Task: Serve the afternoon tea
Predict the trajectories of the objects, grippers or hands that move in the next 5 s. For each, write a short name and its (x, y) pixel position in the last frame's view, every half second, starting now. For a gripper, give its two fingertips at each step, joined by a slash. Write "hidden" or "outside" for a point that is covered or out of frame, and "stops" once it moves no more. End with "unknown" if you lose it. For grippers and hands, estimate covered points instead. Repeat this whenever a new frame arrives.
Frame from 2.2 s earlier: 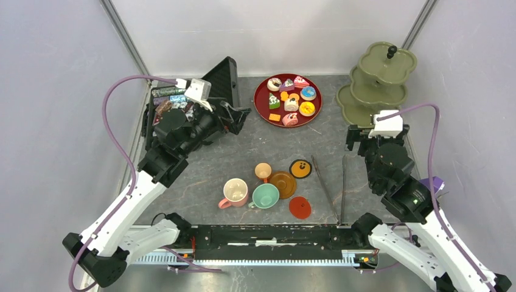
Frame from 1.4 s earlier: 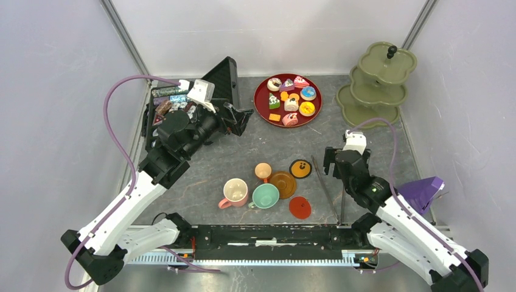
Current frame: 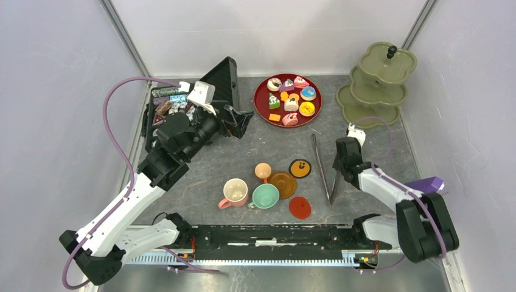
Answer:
robot's right gripper: (340, 161)/(340, 161) (340, 147)/(348, 148) (329, 151)/(351, 152) (323, 167)/(343, 167) (319, 163)/(338, 163) (317, 172)/(337, 170) stops

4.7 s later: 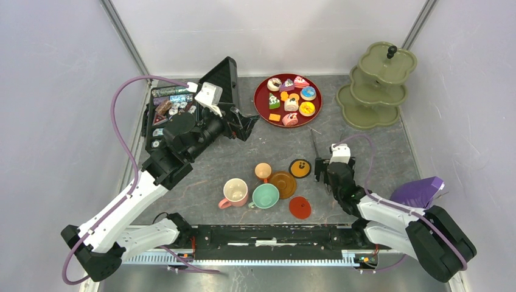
metal tongs: (326, 160) (326, 160) (328, 159) (335, 150) (335, 138) (321, 131) (314, 120) (310, 121) (305, 125) (302, 127) (302, 128)
robot's right gripper: (317, 167)/(339, 166) (317, 166)/(336, 166) (321, 164)/(334, 164) (331, 157)/(343, 158) (327, 139)/(340, 138) (315, 137)/(325, 137) (311, 124)/(320, 124) (309, 126)/(318, 125) (301, 133)/(311, 129) stops

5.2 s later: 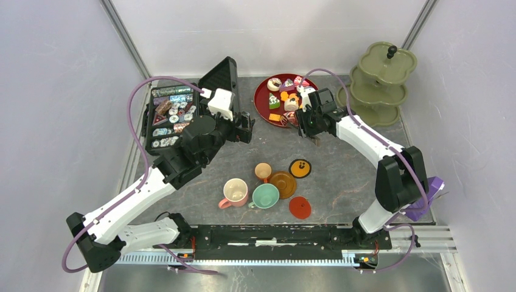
metal tongs: (302, 128) (308, 120) (337, 122) (342, 123) (346, 118) (345, 112) (343, 107) (343, 106) (343, 106) (340, 115) (336, 124)
pink roll cake: (289, 119) (294, 107) (331, 107) (341, 105) (348, 99) (348, 94) (348, 90) hidden hidden hidden (347, 91)
robot's right gripper: (300, 133)/(308, 130) (307, 125)/(314, 122) (333, 125)/(340, 125) (338, 127)/(345, 128) (342, 121)/(349, 123) (342, 113)/(349, 115) (341, 109)/(347, 111) (340, 109)/(347, 111) (338, 110)/(348, 113) (340, 116)/(350, 119) (332, 127)/(342, 126)

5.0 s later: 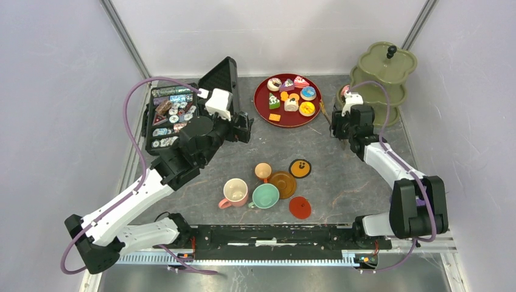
metal tongs: (336, 125) (312, 118) (303, 114) (300, 112) (302, 109) (303, 107) (305, 111) (305, 113) (313, 117) (329, 122) (342, 123)
cream roll cake: (291, 105) (291, 105) (291, 105) (291, 105) (291, 105) (292, 106) (292, 106) (293, 105) (304, 106) (323, 108) (340, 107)
robot's right gripper: (330, 128)/(341, 127) (307, 121)/(317, 119) (300, 118)/(310, 117) (298, 119)/(309, 118) (301, 113)/(312, 111) (300, 113)/(310, 110) (304, 115)/(314, 111) (304, 117)/(314, 113) (305, 117)/(312, 115) (312, 115)/(319, 113) (340, 125)/(346, 126)

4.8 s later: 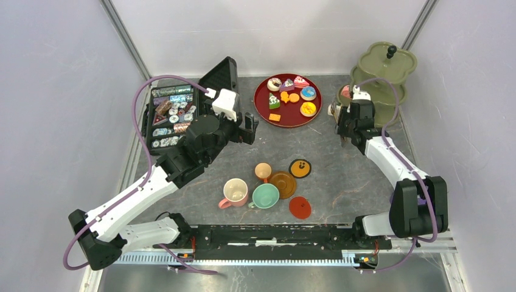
metal tongs: (339, 125) (348, 120) (348, 119) (348, 117) (349, 115) (348, 115) (346, 121) (331, 124) (315, 111) (285, 111) (283, 111)
cream roll cake: (335, 110) (349, 102) (349, 102) (350, 100) hidden hidden (352, 102) hidden hidden (352, 102) (352, 102)
robot's left gripper: (233, 112)/(258, 121) (233, 112)/(258, 121) (233, 112)/(258, 121) (233, 112)/(258, 121) (233, 112)/(258, 121) (233, 112)/(258, 121) (232, 113)/(257, 121) (227, 112)/(253, 120) (224, 119)/(250, 127) stops
robot's right gripper: (336, 126)/(343, 127) (346, 118)/(353, 120) (345, 119)/(351, 121) (345, 117)/(351, 119) (347, 117)/(353, 119) (344, 119)/(355, 122) (341, 123)/(352, 125) (326, 130)/(338, 129) (311, 115)/(323, 112) (288, 117)/(300, 114) (283, 113)/(295, 110)

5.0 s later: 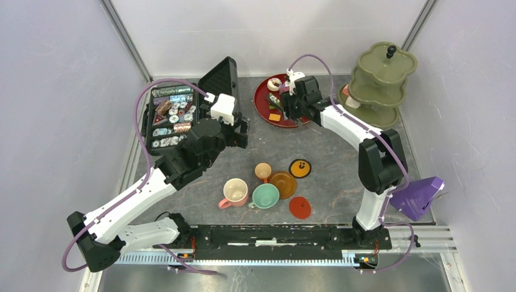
metal tongs: (283, 111) (280, 111) (281, 112) (283, 112) (299, 113) (350, 135) (380, 144) (389, 140) (387, 131) stops
green cake slice: (274, 102) (274, 102) (274, 102) (274, 101) (288, 98) (346, 113) (383, 125) (392, 120) (389, 114) (388, 113) (385, 112)
robot's right gripper: (283, 114)/(294, 110) (280, 116)/(291, 113) (280, 117)/(290, 114) (283, 117)/(289, 115) (292, 116)/(298, 114) (346, 138)/(353, 137) (374, 148)/(381, 150) (383, 142)/(389, 144) (383, 131)/(389, 133) stops

